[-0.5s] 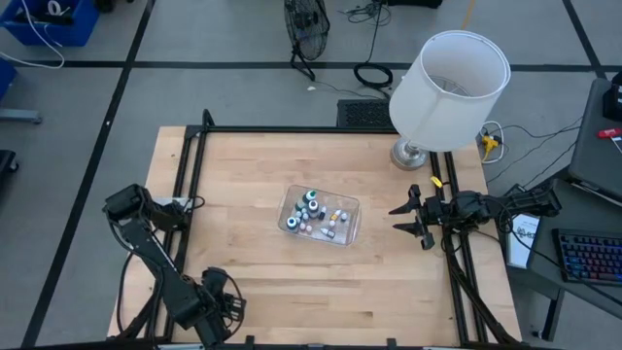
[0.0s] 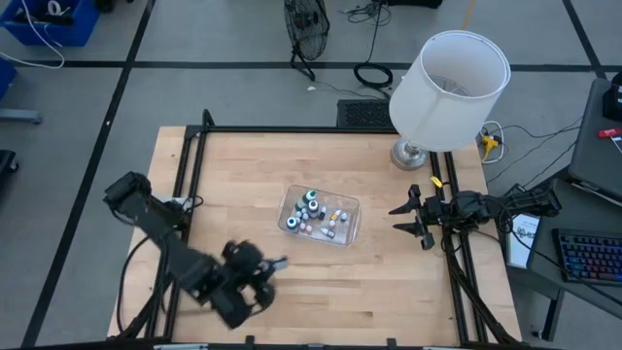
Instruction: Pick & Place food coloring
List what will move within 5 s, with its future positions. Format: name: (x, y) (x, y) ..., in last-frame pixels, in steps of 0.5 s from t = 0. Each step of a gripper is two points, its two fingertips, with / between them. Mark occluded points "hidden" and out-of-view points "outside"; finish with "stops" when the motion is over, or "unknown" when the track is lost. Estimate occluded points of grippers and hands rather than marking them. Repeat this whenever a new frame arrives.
clear plastic container of food coloring bottles: (319, 216) (319, 216) (319, 216) (316, 215) (309, 211) (304, 207) stops
robot's left gripper: (270, 261)/(276, 269) (297, 197)/(302, 206) (287, 183)/(293, 191) (287, 191)/(292, 197) (286, 197)/(293, 203) (278, 200)/(283, 204) (296, 185)/(296, 186) (278, 202)/(278, 204) (255, 198)/(255, 202) (246, 201)/(246, 205) (247, 202)/(247, 206)

